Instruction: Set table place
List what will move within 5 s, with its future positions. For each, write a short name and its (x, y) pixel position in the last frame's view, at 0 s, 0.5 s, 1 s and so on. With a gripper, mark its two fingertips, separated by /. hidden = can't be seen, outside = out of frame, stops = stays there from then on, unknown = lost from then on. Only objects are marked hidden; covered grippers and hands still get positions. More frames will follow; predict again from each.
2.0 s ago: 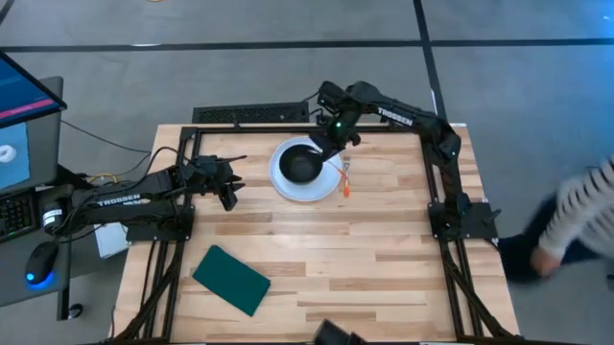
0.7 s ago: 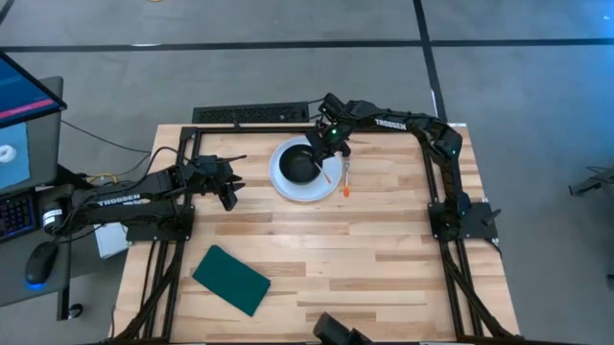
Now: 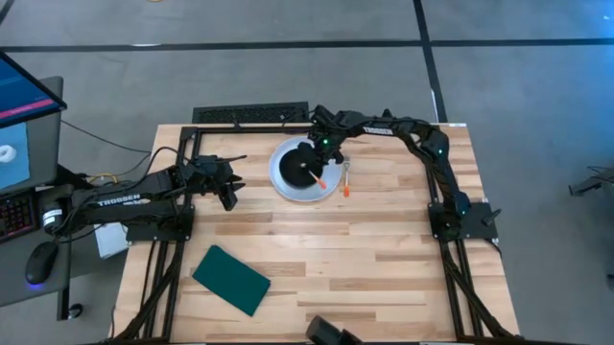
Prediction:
robot's left gripper: (242, 179)/(245, 184) (242, 179)/(245, 184) (242, 179)/(245, 184) (242, 179)/(245, 184) (243, 182)/(245, 187) (252, 186)/(253, 191) (259, 187)/(260, 193) (260, 180)/(261, 186) (262, 182)/(263, 188) (272, 186)/(273, 192) (285, 187)/(285, 193)
robot's right gripper: (305, 170)/(307, 170) (306, 165)/(308, 165) (306, 164)/(308, 164) (301, 149)/(303, 150) (310, 140)/(312, 139) (330, 138)/(332, 136) (322, 138)/(323, 136) (340, 145)/(341, 143) (350, 158)/(352, 156) (353, 152)/(354, 150) (353, 154)/(355, 152)

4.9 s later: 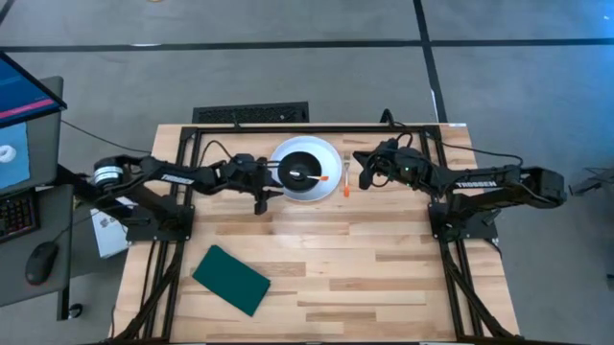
robot's left gripper: (283, 187)/(283, 193) (289, 179)/(290, 184) (287, 173)/(289, 179) (286, 165)/(287, 171) (284, 156)/(286, 162) (249, 143)/(252, 149) (234, 152)/(238, 158) (237, 156)/(240, 162) (234, 156)/(238, 162) (222, 154)/(226, 159) (224, 159)/(228, 164)
robot's right gripper: (353, 153)/(354, 151) (354, 157)/(355, 155) (354, 158)/(356, 156) (354, 158)/(356, 156) (354, 157)/(356, 155) (359, 151)/(360, 149) (366, 164)/(367, 161) (375, 168)/(376, 166) (381, 169)/(382, 166) (388, 167)/(389, 165) (388, 169)/(389, 167)

